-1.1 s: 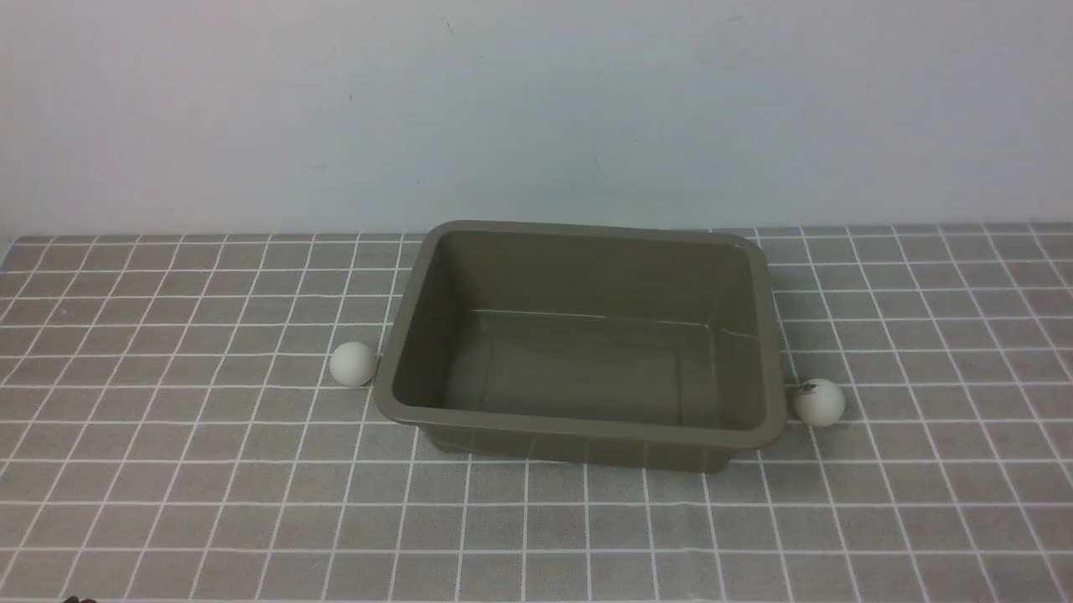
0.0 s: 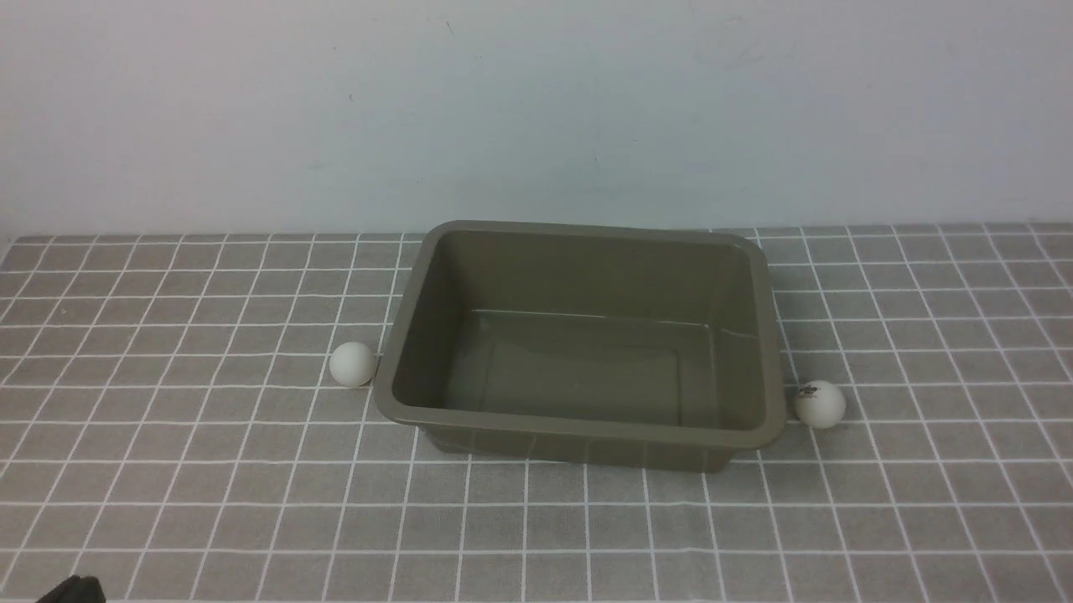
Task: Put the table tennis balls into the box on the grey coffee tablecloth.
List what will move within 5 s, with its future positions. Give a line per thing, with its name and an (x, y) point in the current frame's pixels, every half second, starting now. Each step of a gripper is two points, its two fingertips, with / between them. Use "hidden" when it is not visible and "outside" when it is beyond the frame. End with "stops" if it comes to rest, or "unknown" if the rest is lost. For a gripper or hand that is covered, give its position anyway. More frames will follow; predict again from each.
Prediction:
white table tennis ball: (352, 363) (352, 363) (352, 363) (352, 363) (349, 363) (329, 362) (420, 274) (511, 385) (559, 391) (601, 401) (627, 405)
white table tennis ball: (820, 404) (820, 404) (820, 404) (820, 404) (820, 404) (820, 404) (820, 404) (824, 404) (833, 405) hidden (655, 363)
robot's left gripper: outside outside (182, 355)/(182, 355) (285, 351)/(285, 351) (312, 348)/(361, 351) (317, 362)/(355, 365) (408, 256)/(445, 265) (447, 284)/(502, 296) (282, 94)/(282, 94) (200, 255)/(200, 255) (115, 390)/(115, 390)
robot's right gripper: outside outside outside outside outside outside (968, 323)/(995, 327) (812, 355)/(873, 359) (814, 387)/(856, 390) (703, 269)/(747, 259) (756, 158)/(801, 147)

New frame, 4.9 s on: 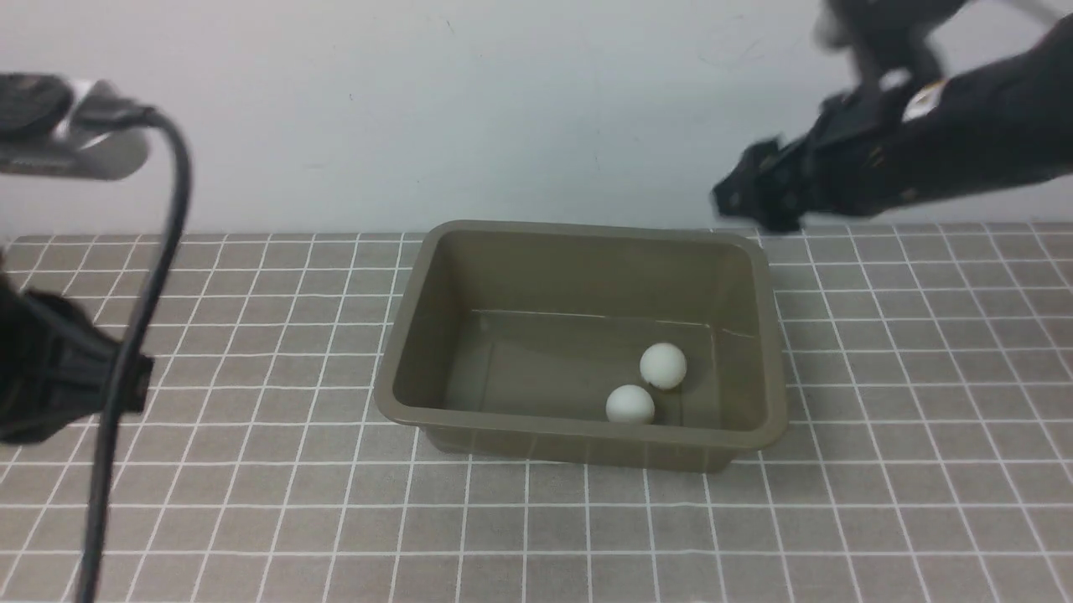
white table tennis ball: (629, 407) (619, 395) (595, 382) (575, 382) (573, 397) stops
white table tennis ball: (662, 365) (609, 348) (568, 337) (562, 347) (578, 357) (593, 365) (608, 374) stops
robot's left gripper: (132, 376)/(132, 376) outside outside outside outside outside stops
robot's right gripper: (730, 192)/(787, 178) outside outside outside outside outside outside outside outside stops

